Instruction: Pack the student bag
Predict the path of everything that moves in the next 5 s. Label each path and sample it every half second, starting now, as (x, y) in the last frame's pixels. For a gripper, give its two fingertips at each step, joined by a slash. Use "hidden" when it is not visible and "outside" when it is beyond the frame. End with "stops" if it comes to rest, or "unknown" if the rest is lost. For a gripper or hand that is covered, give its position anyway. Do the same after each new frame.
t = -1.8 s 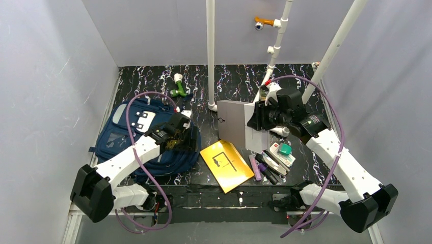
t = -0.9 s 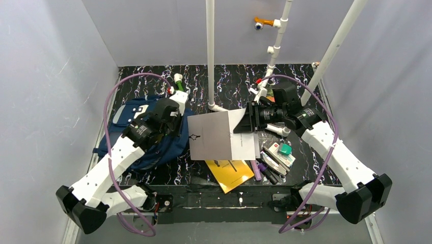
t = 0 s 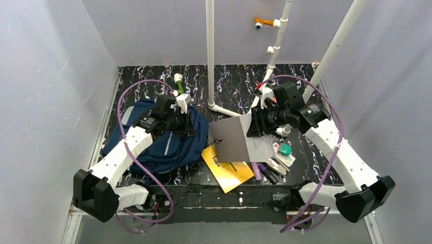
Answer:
grey and white book: (241, 139) (240, 139) (239, 138) (236, 134) (233, 130) (227, 133) (226, 143) (230, 137) (227, 115) (217, 109) (199, 135)
left gripper: (194, 134)/(192, 135) (196, 137)/(193, 139) (195, 139)/(192, 141) (193, 140)/(190, 142) (191, 141)/(188, 143) (188, 140)/(185, 142) (184, 138)/(181, 139) (177, 135)/(174, 136) (169, 132)/(166, 133) (170, 129)/(167, 131) (171, 127)/(168, 129)
right gripper: (246, 135)/(250, 136) (245, 137)/(249, 137) (244, 136)/(248, 137) (242, 132)/(246, 133) (240, 127)/(245, 129) (237, 130)/(241, 132) (235, 139)/(239, 140) (237, 133)/(241, 134) (236, 110)/(241, 112) (230, 103)/(234, 105) (211, 128)/(215, 130)

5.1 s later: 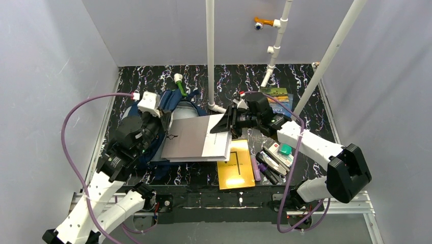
navy blue backpack: (161, 133) (172, 135) (175, 135) (173, 136) (170, 138) (164, 136) (157, 134) stops
grey and white book: (198, 138) (188, 130) (175, 137) (176, 138) (178, 139) (168, 138) hidden hidden hidden hidden hidden
left gripper: (169, 127)/(166, 129) (173, 126)/(170, 129) (177, 127)/(174, 129) (178, 133)/(175, 136) (177, 138)/(174, 141) (176, 139)/(173, 141) (173, 142)/(171, 145) (192, 140)/(184, 148) (225, 166)/(218, 171) (227, 165)/(223, 171) (226, 162)/(221, 169)
right gripper: (210, 131)/(214, 133) (196, 123)/(200, 125) (187, 128)/(190, 131) (189, 127)/(194, 132) (196, 130)/(203, 135) (189, 133)/(196, 138) (200, 127)/(203, 138) (228, 152)/(234, 154) (242, 178)/(252, 173) (247, 183)/(256, 182) (244, 180)/(253, 180)

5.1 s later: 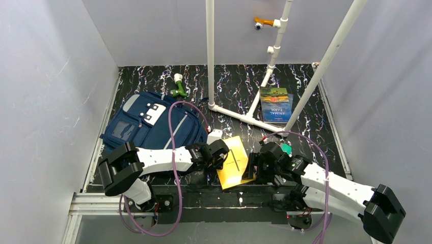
navy blue backpack: (155, 133) (151, 132) (151, 132) (151, 132) (151, 132) (149, 131) (147, 130) (143, 129) stops
yellow book: (232, 162) (229, 152) (229, 151) (229, 150) (229, 150) (227, 146) (226, 140) (226, 135) (232, 134) (232, 146) (227, 148)
left gripper: (226, 162)/(221, 169) (227, 162)/(222, 170) (232, 147)/(226, 154) (227, 137)/(220, 140) (226, 137)/(219, 139) (228, 136)/(220, 138) (231, 135)/(222, 138) (226, 129)/(218, 133) (209, 121)/(204, 126) (198, 127)/(192, 134) (195, 127)/(190, 133)
right gripper: (243, 179)/(252, 179) (243, 158)/(254, 163) (241, 153)/(253, 160) (239, 161)/(250, 167) (238, 154)/(248, 163) (240, 152)/(246, 159) (240, 144)/(245, 150) (240, 136)/(244, 140) (246, 131)/(249, 134) (245, 139)/(248, 141) (241, 140)/(244, 142)

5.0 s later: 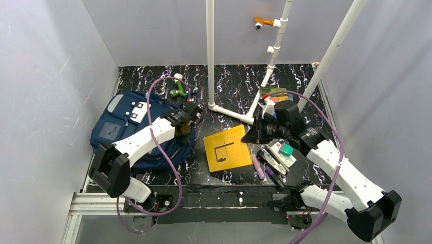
navy blue backpack: (143, 129) (152, 132) (170, 137) (171, 139) stops
grey and white book: hidden (160, 134) (169, 140) hidden hidden hidden hidden hidden hidden hidden hidden
yellow book: (227, 148) (211, 142) (196, 134) hidden hidden hidden hidden hidden hidden hidden hidden
Animal Farm paperback: (275, 105) (275, 105) (275, 105) (275, 105) (275, 105) (276, 105) (276, 105) (277, 105) (275, 108) (235, 126) (221, 141)
left gripper: (195, 127)/(190, 133) (180, 126)/(177, 128) (183, 124)/(180, 125) (188, 130)/(185, 133) (193, 137)/(190, 140) (195, 139)/(191, 141) (196, 140)/(192, 143) (198, 141)/(194, 144) (201, 141)/(191, 147) (212, 120)/(200, 130) (212, 123)/(204, 132)
right gripper: (241, 140)/(244, 142) (231, 134)/(235, 137) (215, 127)/(219, 130) (222, 129)/(228, 130) (237, 127)/(245, 126) (239, 118)/(247, 118) (240, 109)/(247, 111) (241, 103)/(248, 105) (250, 98)/(255, 100) (232, 122)/(235, 125) (215, 137)/(219, 140)

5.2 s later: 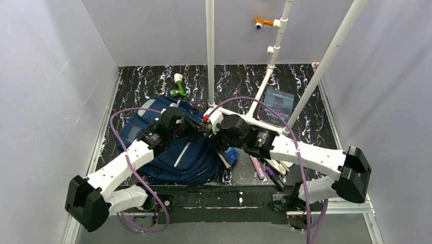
Animal Farm paperback: (219, 144) (199, 111) (212, 104) (234, 101) (263, 113) (255, 124) (250, 123) (247, 127) (232, 134) (203, 135) hidden
left gripper: (210, 127)/(205, 133) (190, 105)/(186, 109) (196, 100)/(193, 104) (193, 119)/(184, 128) (216, 154)/(210, 161) (215, 151)/(210, 156) (202, 145)/(199, 149) (202, 137)/(199, 140) (194, 130)/(191, 133) (194, 126)/(191, 129) (197, 128)/(194, 131)
right gripper: (210, 141)/(214, 144) (222, 125)/(235, 133) (222, 116)/(233, 130) (238, 112)/(243, 117) (263, 122)/(267, 125) (259, 130)/(263, 132) (257, 128)/(261, 131) (255, 133)/(259, 135) (240, 138)/(244, 140) (210, 136)/(214, 138) (208, 129)/(213, 131)

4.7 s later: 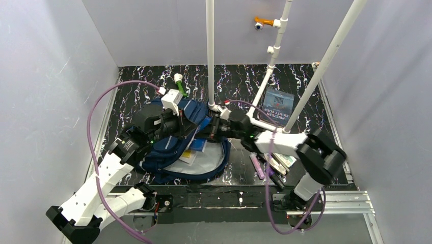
dark blue Nineteen Eighty-Four book: (277, 108) (277, 108) (277, 108) (277, 108) (279, 108) (270, 103) (263, 99) (252, 85) (246, 102) (243, 116) (249, 118)
white pipe frame: (270, 74) (270, 74) (270, 74) (270, 74) (270, 74) (270, 74) (270, 74) (270, 74) (270, 74) (272, 75) (280, 76)
left gripper: (196, 125)/(193, 129) (198, 130)/(195, 133) (200, 134)/(197, 137) (203, 139)/(200, 142) (204, 140)/(201, 143) (208, 139)/(200, 143) (212, 137)/(200, 141) (217, 121)/(201, 129) (215, 122)/(200, 130) (213, 123)/(199, 131) (210, 126)/(197, 133)
right gripper: (198, 134)/(202, 137) (215, 125)/(220, 128) (232, 116)/(237, 119) (248, 108)/(255, 110) (256, 111)/(262, 111) (261, 98)/(266, 100) (264, 88)/(268, 90) (260, 79)/(264, 82) (246, 103)/(256, 104) (237, 121)/(250, 122) (243, 121)/(255, 128)

